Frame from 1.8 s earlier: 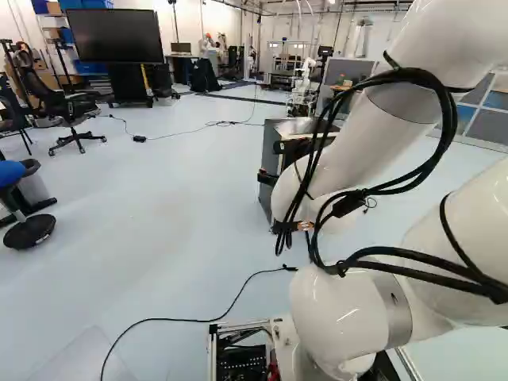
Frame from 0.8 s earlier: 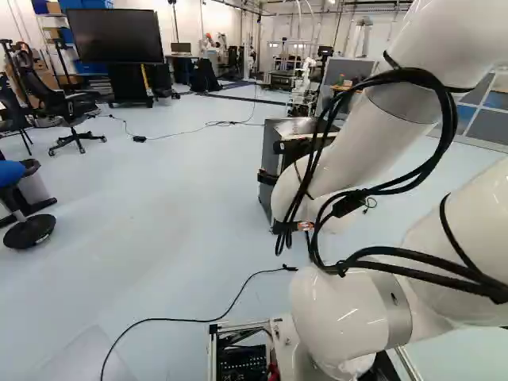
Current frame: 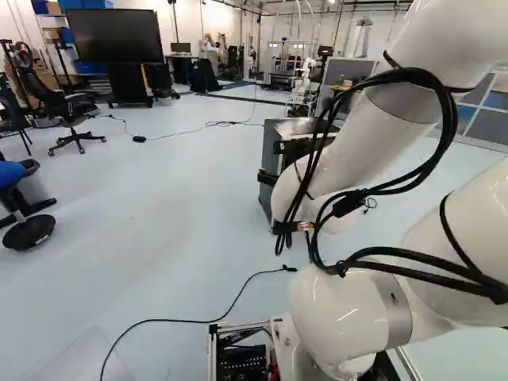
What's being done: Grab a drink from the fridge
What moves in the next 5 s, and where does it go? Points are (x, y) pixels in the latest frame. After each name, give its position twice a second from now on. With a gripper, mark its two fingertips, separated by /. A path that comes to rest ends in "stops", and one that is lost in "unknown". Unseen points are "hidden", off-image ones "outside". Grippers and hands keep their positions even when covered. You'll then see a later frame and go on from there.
black mini fridge door: (309, 183) (312, 187) (315, 192) (319, 197) stops
robot gripper: (261, 171)/(314, 170) (261, 171)/(314, 170) (261, 171)/(314, 170) (261, 171)/(314, 170) (261, 171)/(314, 170) (260, 170)/(312, 171) (259, 169)/(307, 175) (262, 166)/(302, 180) (268, 162)/(298, 186) (286, 163)/(298, 195) (307, 168)/(301, 201)

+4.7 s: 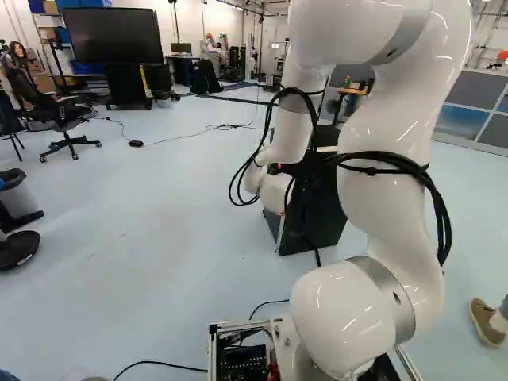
robot gripper: (295, 164)/(298, 198) (314, 171)/(303, 203) (311, 168)/(303, 201) (308, 168)/(301, 202) (303, 173)/(298, 206) (300, 175)/(295, 207) (296, 173)/(292, 203) (293, 169)/(289, 199) (294, 167)/(290, 197) (298, 166)/(293, 197) (303, 169)/(298, 200)

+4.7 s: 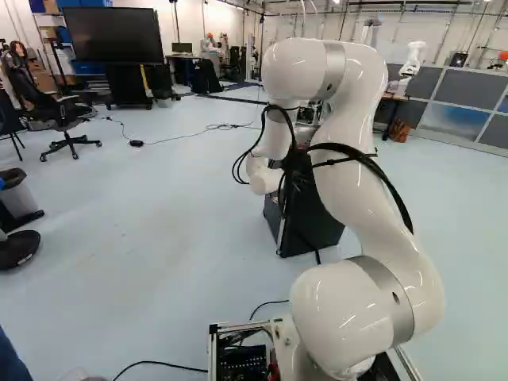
black mini fridge door: (321, 202) (325, 206) (328, 210) (330, 212) (331, 213) (335, 215) (343, 218) (352, 220) (361, 222) (366, 223) (366, 223)
robot gripper: (300, 167)/(295, 197) (306, 171)/(300, 201) (311, 175)/(306, 206) (315, 177)/(309, 209) (315, 177)/(309, 209) (323, 180)/(318, 212) (343, 183)/(336, 216) (365, 186)/(357, 220) (381, 189)/(373, 223) (384, 197)/(376, 230) (376, 202)/(368, 236)

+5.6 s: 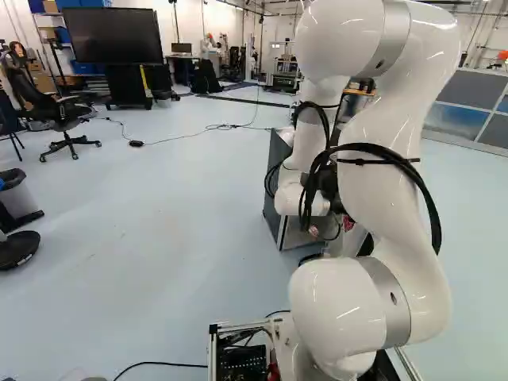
black mini fridge door: (366, 223) (366, 223) (371, 223) (375, 222) (382, 220) (389, 218) (395, 216) (397, 215) stops
robot gripper: (367, 188)/(360, 221) (363, 177)/(356, 210) (377, 177)/(371, 211) (391, 178)/(385, 211) (410, 181)/(406, 215) (429, 185)/(427, 219) (445, 188)/(443, 221) (454, 188)/(455, 221) (464, 189)/(466, 221) (457, 187)/(468, 220) (441, 182)/(462, 211)

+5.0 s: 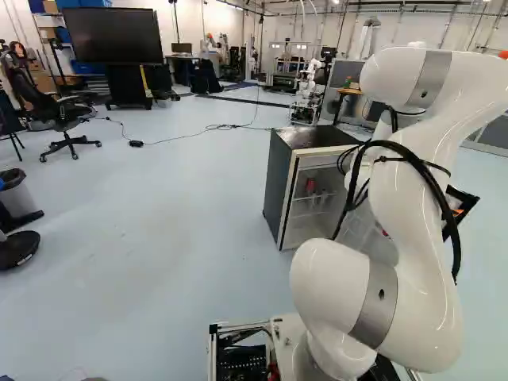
robot gripper: (441, 182)/(462, 211) (418, 178)/(448, 202) (393, 177)/(428, 194) (374, 176)/(411, 188) (357, 175)/(394, 182) (338, 174)/(375, 178) (321, 177)/(357, 177) (311, 180)/(344, 178) (308, 181)/(339, 178) (306, 179)/(335, 176) (303, 180)/(331, 177)

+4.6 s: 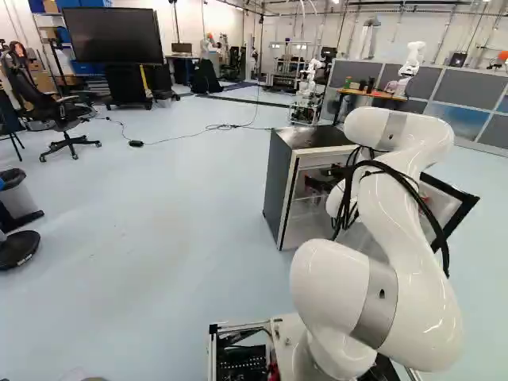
robot gripper: (305, 179)/(334, 175) (303, 181)/(331, 177) (302, 182)/(328, 178) (302, 182)/(327, 179) (302, 184)/(326, 181) (302, 187)/(325, 183) (302, 188)/(323, 184) (304, 186)/(319, 184) (307, 184)/(317, 183) (308, 183)/(319, 182) (311, 184)/(322, 182)

